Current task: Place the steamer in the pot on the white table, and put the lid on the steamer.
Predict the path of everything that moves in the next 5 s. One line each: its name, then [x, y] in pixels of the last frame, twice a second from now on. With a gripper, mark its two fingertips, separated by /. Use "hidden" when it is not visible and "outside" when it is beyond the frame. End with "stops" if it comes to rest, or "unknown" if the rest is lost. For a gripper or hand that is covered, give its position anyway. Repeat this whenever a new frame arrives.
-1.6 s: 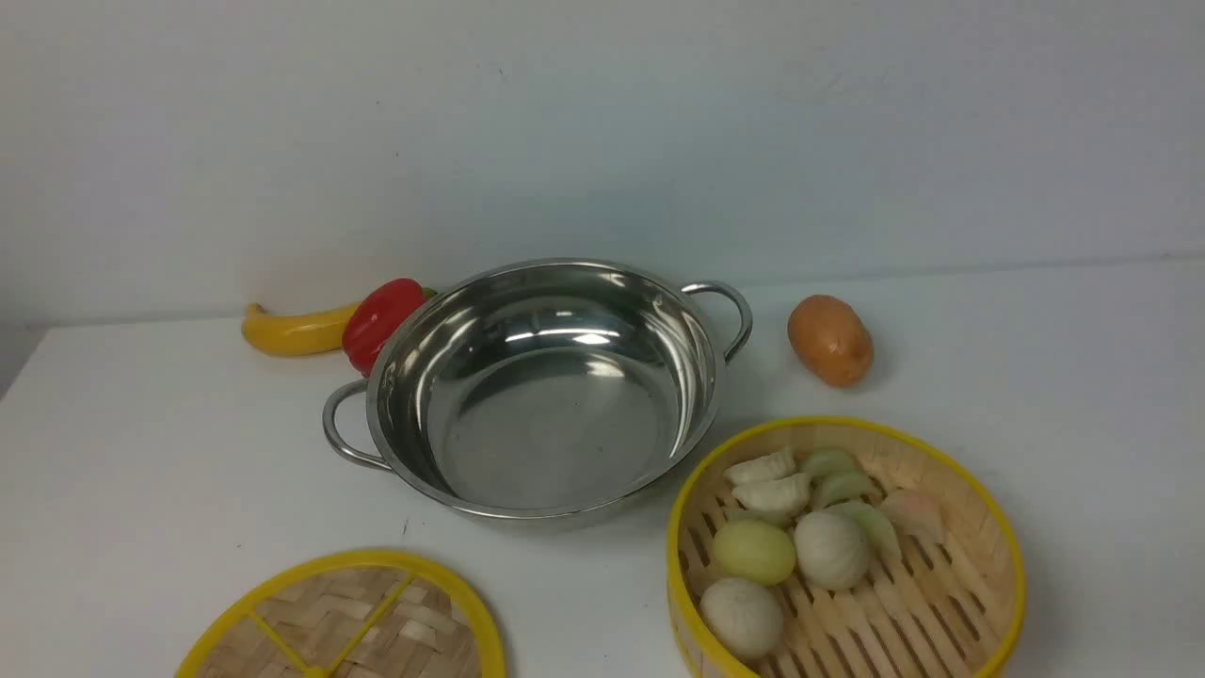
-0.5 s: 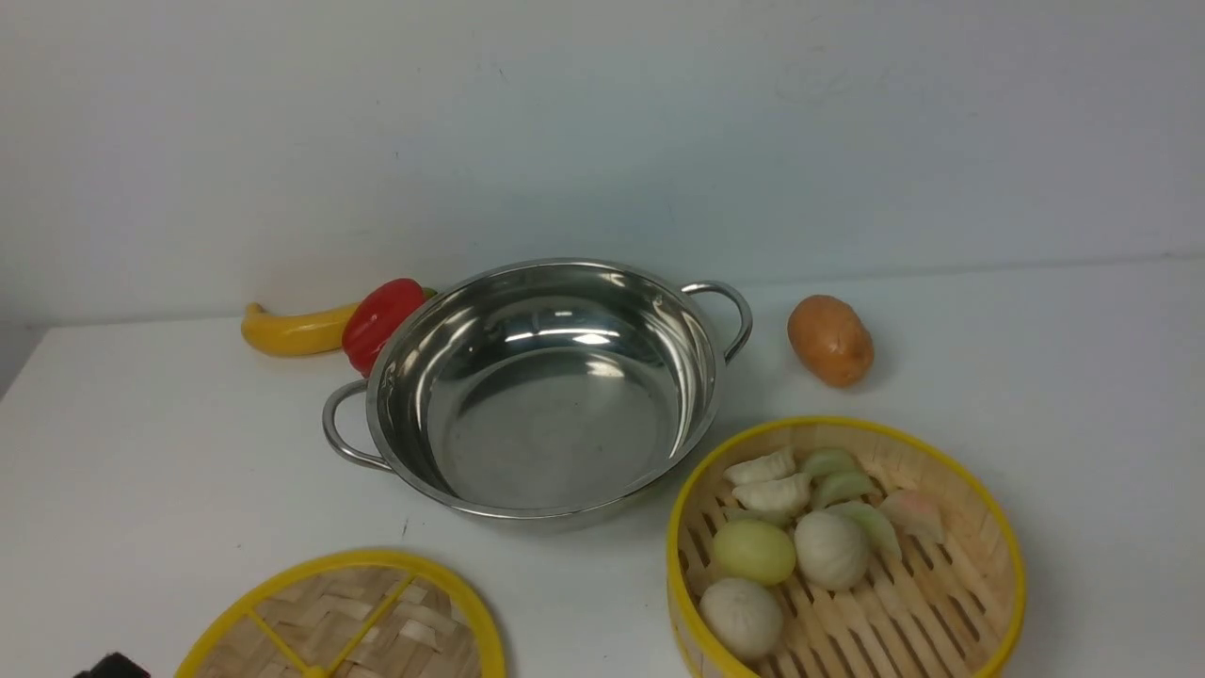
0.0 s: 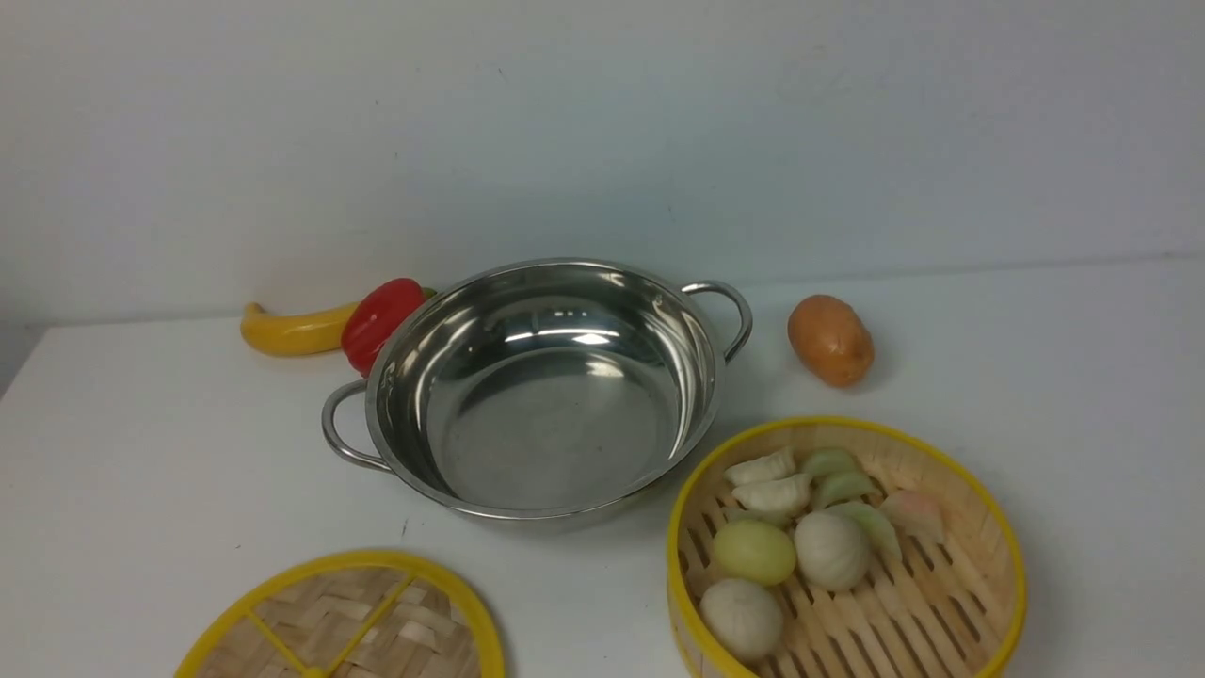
yellow-rimmed bamboo steamer: [845, 561] [845, 561] [845, 561] [852, 560] [771, 457] [629, 286] [547, 332] [554, 375] [550, 379] stops
robot's left gripper: outside [45, 603]/[98, 590] [137, 642]/[185, 638] [142, 640]/[190, 635] [143, 634]/[190, 630] [149, 634]/[196, 629] [165, 630]/[211, 624] [224, 609]/[266, 605] [294, 645]/[331, 640] [300, 643]/[336, 638] [337, 639]/[373, 640]
robot's right gripper: outside outside [989, 516]/[1029, 503] [991, 536]/[1027, 529] [1089, 542]/[1098, 539] [763, 229]/[770, 227] [664, 299]/[670, 297] [663, 336]/[669, 334] [653, 337]/[663, 333] [650, 344]/[662, 340] [629, 352]/[669, 341]

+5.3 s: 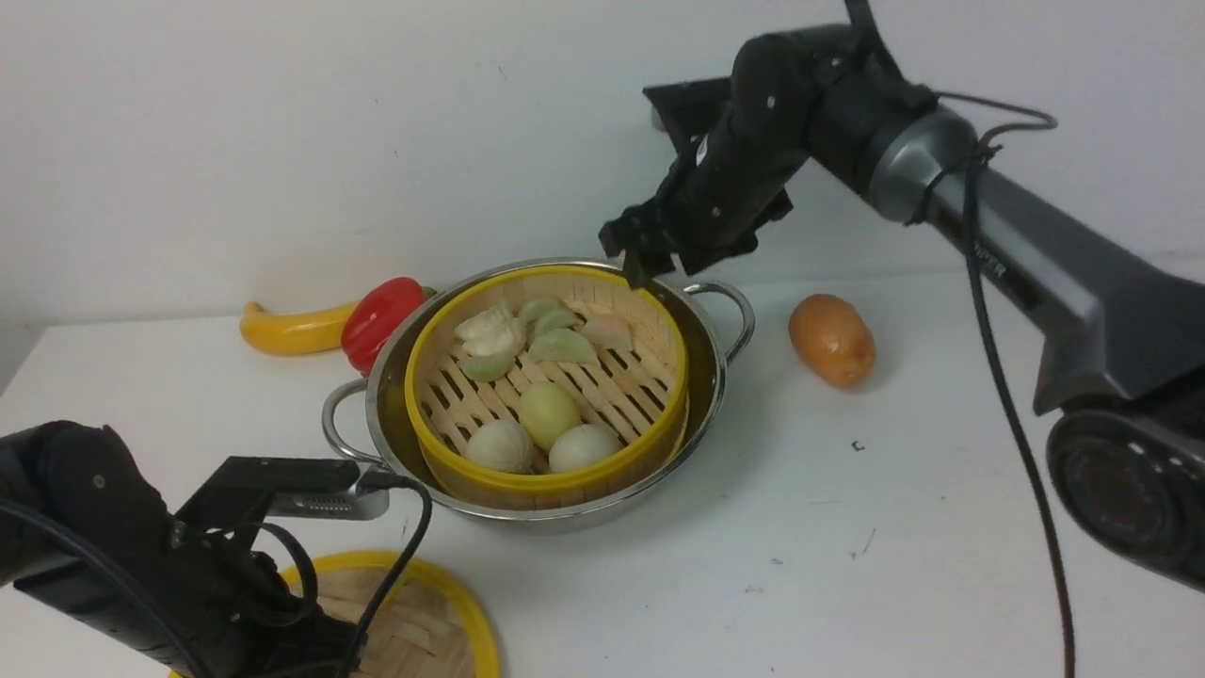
yellow-rimmed bamboo steamer: [546, 386] [546, 386] [546, 386] [546, 386] [546, 386] [543, 388] [539, 391] [533, 394] stops
yellow-rimmed woven lid: [331, 665] [218, 493] [488, 352] [516, 352] [544, 352] [542, 363] [539, 372] [533, 374] [526, 377] stops
robot's left gripper: [320, 651]/[349, 651] [226, 421]/[248, 427] [497, 284]/[513, 290] [549, 296]/[565, 303] [557, 287]/[572, 293] [557, 306]/[572, 312] [545, 312]/[561, 318] [532, 315]/[548, 322] [534, 313]/[549, 320] [529, 319]/[561, 332] [437, 78]/[485, 94]
robot's right gripper: [629, 284]/[678, 272] outside [1137, 287]/[1138, 287] outside outside outside outside outside outside outside outside

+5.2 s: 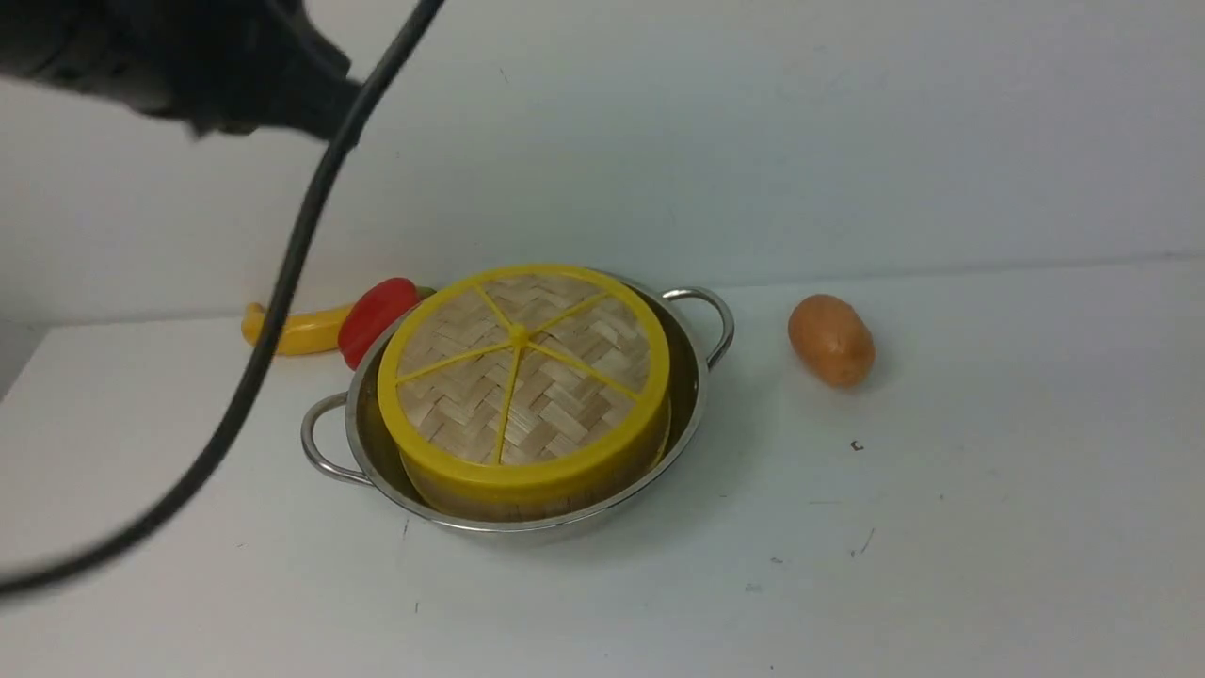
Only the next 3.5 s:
robot's left gripper: [336, 40]/[339, 41] [205, 418]/[205, 418] [23, 469]/[28, 471] outside outside stops

